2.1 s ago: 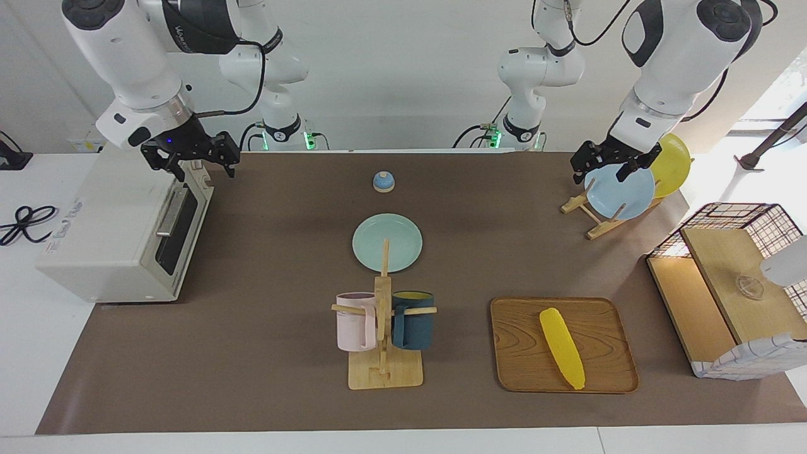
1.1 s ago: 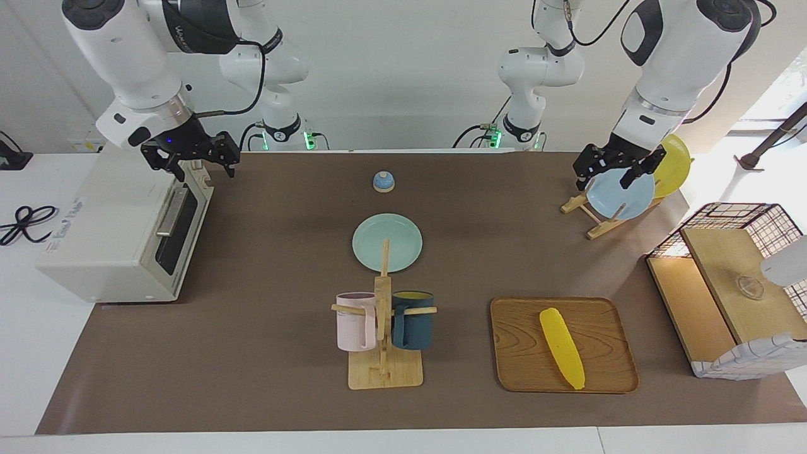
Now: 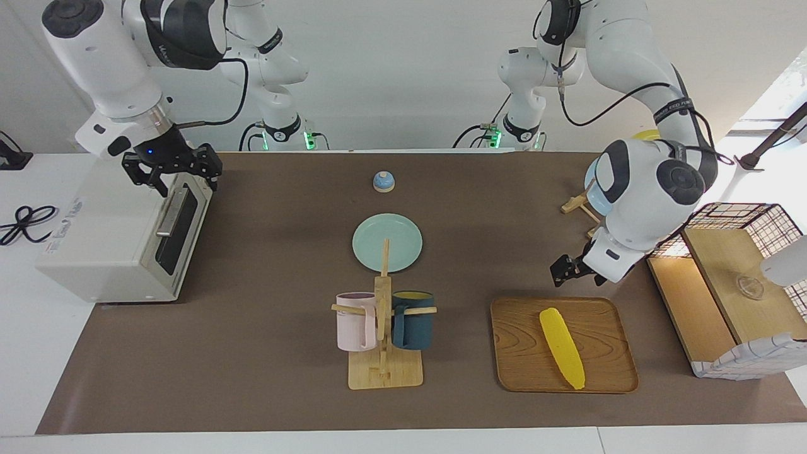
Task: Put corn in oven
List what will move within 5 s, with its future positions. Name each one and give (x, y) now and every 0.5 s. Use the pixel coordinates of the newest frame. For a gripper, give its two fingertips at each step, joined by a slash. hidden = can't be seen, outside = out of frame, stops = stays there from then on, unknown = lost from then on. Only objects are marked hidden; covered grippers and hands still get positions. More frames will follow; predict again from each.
yellow corn cob: (562, 347) (562, 347) (563, 347) (564, 347) (561, 343) (558, 285) (473, 240) (411, 222) (394, 230) (391, 238) (390, 240)
robot's left gripper: (560, 285)/(598, 284) (543, 328)/(580, 328) (543, 338)/(580, 339) (545, 340)/(579, 341) (547, 337)/(568, 337) (541, 278)/(562, 278) (454, 226)/(475, 224) (394, 218)/(414, 218) (375, 235)/(393, 236) (375, 240)/(394, 240) (380, 236)/(412, 235)
robot's right gripper: (166, 194)/(211, 189) (185, 200)/(195, 199) (177, 208)/(177, 208) (171, 212)/(171, 212) (171, 213)/(171, 213) (184, 214)/(185, 214) (217, 227)/(217, 227) (221, 229)/(222, 229) (199, 214)/(199, 214) (169, 210)/(169, 210) (172, 211)/(173, 211)

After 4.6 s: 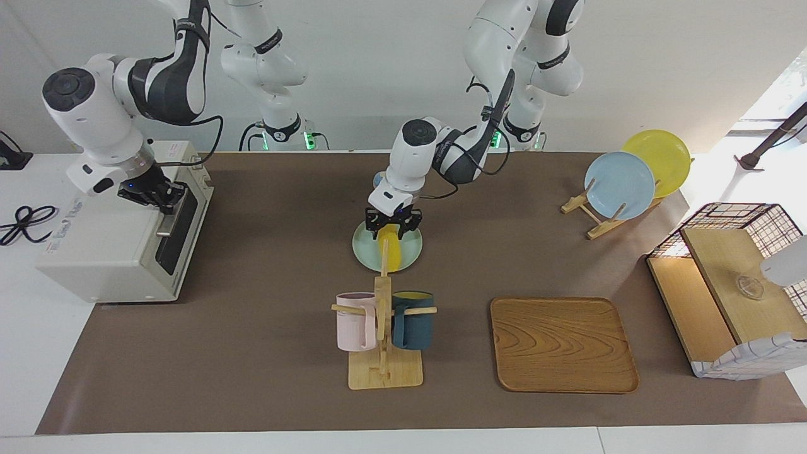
yellow corn cob: (390, 241) (391, 240) (391, 240) (391, 240) (391, 240) (391, 240) (391, 240) (391, 240) (391, 240) (369, 241) (342, 242)
pale green plate: (387, 242) (387, 242) (387, 242) (387, 242) (387, 242) (387, 242) (387, 242) (387, 242) (387, 242) (372, 242) (352, 241)
oven door with glass window: (182, 231) (187, 231) (200, 236) (212, 242) (218, 246) stops
robot's left gripper: (374, 240)/(397, 240) (394, 232)/(427, 232) (473, 231)/(510, 228) (559, 224)/(598, 221) (578, 194)/(619, 191) stops
robot's right gripper: (167, 211)/(168, 211) (185, 213)/(185, 213) (225, 225)/(225, 225) (250, 243)/(250, 243) (256, 250)/(256, 250) (294, 249)/(303, 248) (379, 226)/(390, 224) (420, 233)/(437, 230) (414, 241)/(429, 239) (417, 237)/(419, 237) (386, 231)/(386, 231)

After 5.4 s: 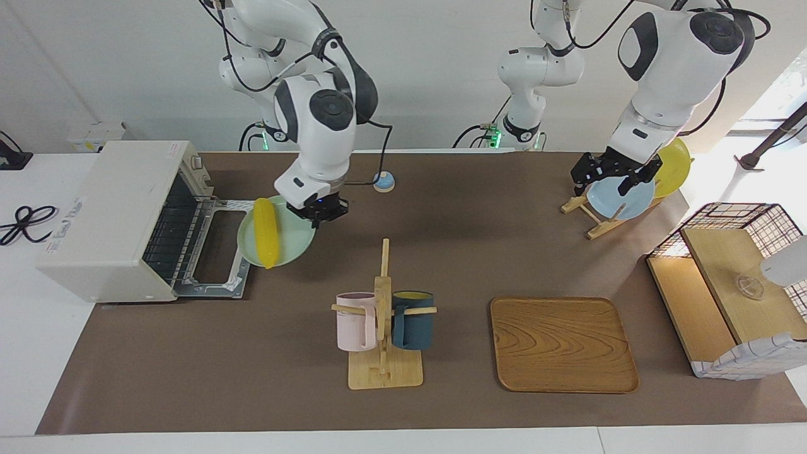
yellow corn cob: (266, 232) (178, 232) (163, 233) (181, 229) (187, 228) (188, 226) (189, 226) (189, 226) (179, 223) hidden hidden
pale green plate: (276, 232) (188, 232) (174, 235) (180, 232) (180, 230) (179, 230) (179, 230) (179, 230) (172, 228) hidden hidden
oven door with glass window: (219, 247) (219, 247) (219, 247) (219, 247) (219, 247) (219, 247) (219, 247) (219, 247) (212, 241) (195, 234) (182, 231)
robot's right gripper: (311, 226)/(312, 227) (217, 225)/(218, 226) (207, 230)/(209, 230) (197, 229)/(213, 231) (218, 231)/(229, 231) (264, 253)/(265, 253) (259, 256)/(260, 256) (257, 254)/(257, 254) (252, 250)/(253, 250) (204, 227)/(204, 227) (163, 219)/(167, 219)

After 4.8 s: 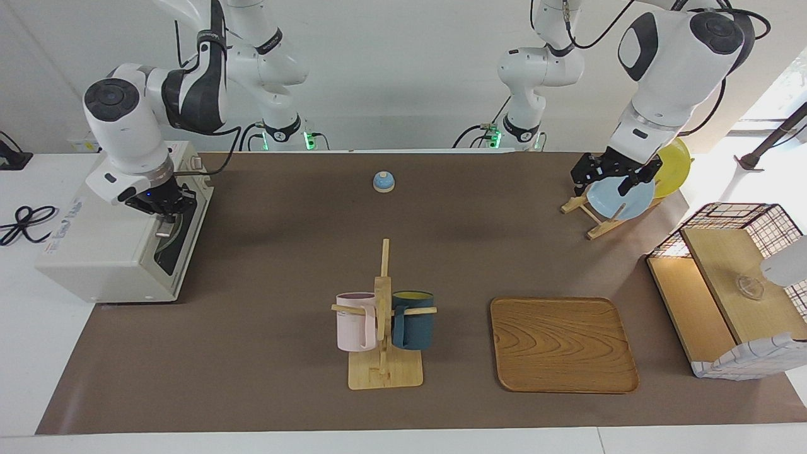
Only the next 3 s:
robot's right gripper: (171, 220)/(172, 220) (160, 217)/(182, 216) (179, 196)/(224, 191) (182, 194)/(227, 191) (190, 188)/(234, 184) (187, 180)/(233, 175) (194, 165)/(241, 161)

